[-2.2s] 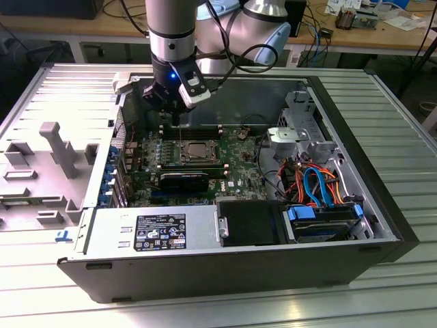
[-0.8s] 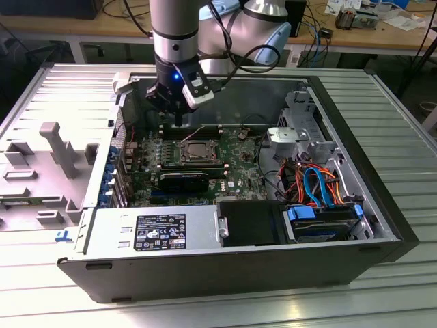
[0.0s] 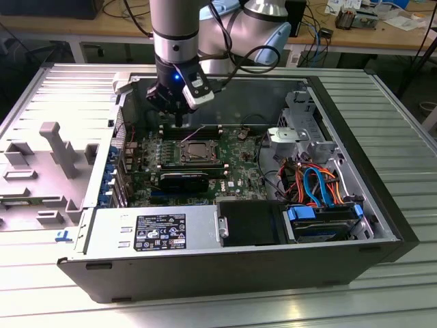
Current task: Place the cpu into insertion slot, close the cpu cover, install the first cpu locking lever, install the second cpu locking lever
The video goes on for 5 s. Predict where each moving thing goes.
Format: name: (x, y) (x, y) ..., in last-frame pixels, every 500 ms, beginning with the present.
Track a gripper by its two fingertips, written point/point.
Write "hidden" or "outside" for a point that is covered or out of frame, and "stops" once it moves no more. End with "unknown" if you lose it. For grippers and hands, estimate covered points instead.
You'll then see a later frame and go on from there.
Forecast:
gripper: (179, 124)/(179, 124) (180, 125)/(179, 125) (180, 126)/(180, 126) (181, 127)/(180, 127) (181, 128)/(180, 128) (181, 129)/(181, 129) (181, 130)/(181, 130) (182, 131)/(182, 131) stops

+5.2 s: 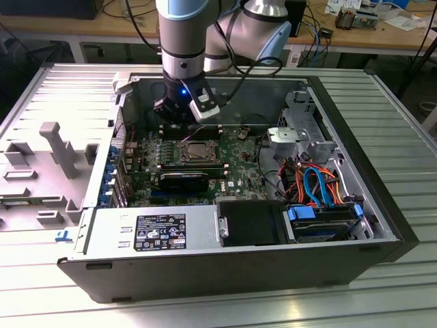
gripper: (185, 133)/(184, 133) (186, 134)/(186, 134) (188, 135)/(188, 135) (190, 136)/(189, 136) (191, 136)/(191, 136) (193, 137)/(193, 137) (195, 137)/(194, 137) (196, 138)/(196, 138) stops

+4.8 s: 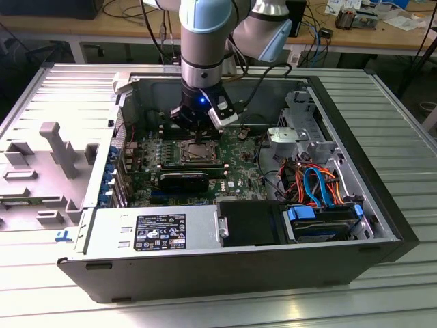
gripper: (198, 140)/(198, 140) (199, 140)/(199, 140) (200, 141)/(200, 141) (201, 142)/(201, 142) (202, 143)/(202, 143) (202, 143)/(202, 143) (202, 140)/(202, 140) (200, 139)/(199, 139) (193, 139)/(192, 139) (186, 139)/(186, 139) (185, 138)/(185, 138)

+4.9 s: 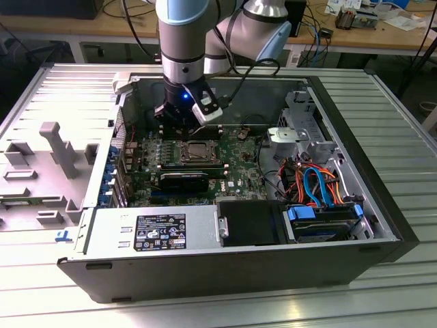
gripper: (185, 138)/(185, 138) (185, 136)/(185, 136) (185, 136)/(185, 136) (185, 136)/(185, 136) (188, 137)/(188, 137) (191, 137)/(190, 137) (194, 137)/(194, 137) (197, 138)/(197, 138) stops

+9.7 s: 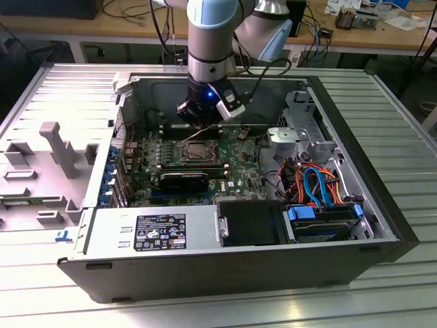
gripper: (204, 136)/(203, 136) (203, 133)/(203, 133) (201, 125)/(201, 125) (197, 124)/(197, 124) (194, 123)/(194, 123) (191, 124)/(191, 124) (191, 128)/(191, 128) stops

